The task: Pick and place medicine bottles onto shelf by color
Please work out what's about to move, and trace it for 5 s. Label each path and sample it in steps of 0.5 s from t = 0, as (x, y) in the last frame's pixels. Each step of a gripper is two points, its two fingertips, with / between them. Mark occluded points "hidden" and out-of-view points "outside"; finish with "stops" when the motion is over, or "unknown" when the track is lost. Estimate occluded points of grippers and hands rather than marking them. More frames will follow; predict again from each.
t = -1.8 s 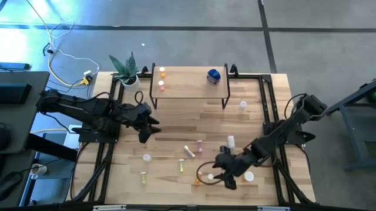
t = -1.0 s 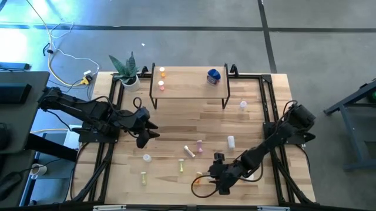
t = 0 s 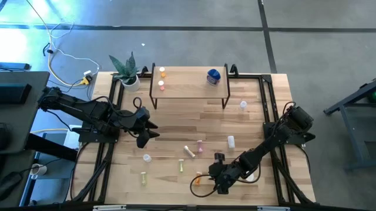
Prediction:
small yellow bottle with white cap: (210, 177) (207, 171) (200, 139) (204, 107) (215, 88) (219, 87) (218, 90) hidden hidden hidden (220, 90)
robot's left gripper: (158, 128)/(159, 135) (158, 127)/(160, 133) (159, 118)/(161, 125) (159, 116)/(161, 124) (159, 116)/(161, 124) (159, 116)/(161, 124) (159, 116)/(161, 124) (159, 117)/(161, 125) (153, 130)/(154, 139) (147, 145)/(147, 155) (146, 152)/(148, 161)
robot's right gripper: (209, 179)/(209, 174) (205, 171)/(205, 167) (199, 139)/(200, 135) (203, 106)/(205, 102) (215, 89)/(217, 86) (217, 90)/(220, 87) (217, 91)/(219, 88) (217, 92)/(221, 87) (216, 83)/(220, 77) (216, 75)/(221, 70) (217, 75)/(221, 70)

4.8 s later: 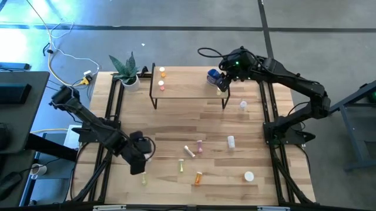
white pill bottle: (147, 158) hidden hidden hidden (165, 138) (169, 100) hidden hidden hidden (171, 81) (171, 81)
robot's left gripper: (146, 151)/(147, 160) (145, 153)/(148, 162) (146, 154)/(149, 162) (147, 155)/(148, 160) (159, 141)/(161, 145) (168, 98)/(170, 103) (159, 61)/(162, 66) (166, 71)/(169, 75) (168, 77)/(170, 82) (170, 80)/(172, 85) (169, 79)/(172, 85)

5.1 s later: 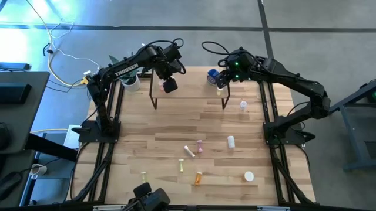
robot's left gripper: (169, 78)/(172, 85) (166, 73)/(169, 81) (164, 71)/(168, 79) (169, 83)/(171, 91) (167, 96)/(169, 103) (162, 95)/(165, 102) (159, 94)/(161, 101) stops
robot's right gripper: (218, 75)/(223, 72) (227, 67)/(233, 64) (245, 64)/(252, 62) (249, 79)/(256, 78) (249, 89)/(255, 89) (248, 89)/(255, 90) (246, 94)/(253, 95) (248, 100)/(255, 100) (241, 100)/(248, 101) (242, 100)/(249, 100) (241, 103)/(247, 105)

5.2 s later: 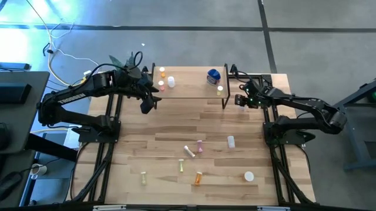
white pill bottle with lilac tint: (243, 105) (243, 105) (243, 102) (245, 94) hidden hidden hidden hidden hidden hidden (221, 69)
robot's left gripper: (159, 92)/(161, 99) (159, 92)/(161, 99) (158, 86)/(160, 93) (155, 79)/(157, 87) (156, 75)/(159, 82) stops
robot's right gripper: (240, 103)/(246, 105) (241, 106)/(244, 106) (241, 101)/(245, 102) (245, 88)/(249, 89) (242, 64)/(246, 65) (231, 60)/(235, 59) (222, 64)/(225, 62) (220, 69)/(223, 67) stops

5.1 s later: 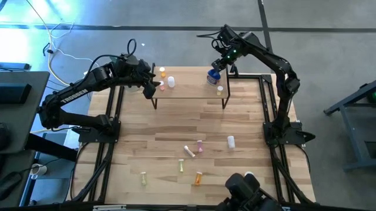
pale green vial with white cap: (144, 178) (144, 178) (144, 178) (144, 178) (144, 178) (144, 178) hidden hidden hidden hidden (160, 163)
robot's left gripper: (155, 76)/(160, 83) (156, 78)/(160, 85) (152, 94)/(157, 101) (140, 112)/(147, 117) (132, 138)/(140, 143) (135, 160)/(143, 164) (138, 173)/(146, 176) (137, 176)/(146, 180) (137, 178)/(142, 180) (141, 180)/(144, 182) (160, 166)/(162, 168)
robot's right gripper: (218, 68)/(223, 65) (218, 65)/(223, 62) (219, 60)/(224, 57) (224, 60)/(229, 57) (219, 68)/(224, 66) (214, 78)/(220, 74) (214, 84)/(219, 80) (214, 87)/(219, 83) (214, 87)/(219, 83) (213, 91)/(217, 86) (209, 106)/(211, 100)

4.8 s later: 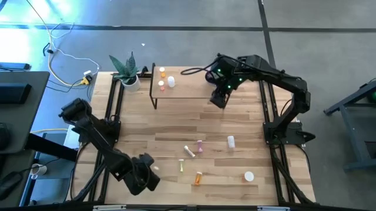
pale green vial with white cap: (154, 171) (169, 152) (183, 134) (188, 110) (190, 93) (189, 86) (189, 84) (187, 77) (185, 70) (182, 63) (178, 64)
robot's left gripper: (153, 174)/(155, 176) (170, 155)/(172, 158) (182, 134)/(184, 138) (190, 108)/(191, 111) (192, 91)/(194, 94) (191, 83)/(193, 87) (191, 82)/(193, 86) (190, 79)/(192, 83) (186, 76)/(191, 83) (166, 65)/(173, 72) (158, 63)/(165, 69)
robot's right gripper: (211, 102)/(213, 96) (208, 108)/(209, 101) (208, 108)/(209, 101) (196, 101)/(195, 93) (189, 92)/(189, 83) (187, 87)/(188, 80) (187, 86)/(187, 81) (187, 83)/(187, 79) (186, 75)/(186, 72) (178, 62)/(179, 58) (173, 66)/(175, 63)

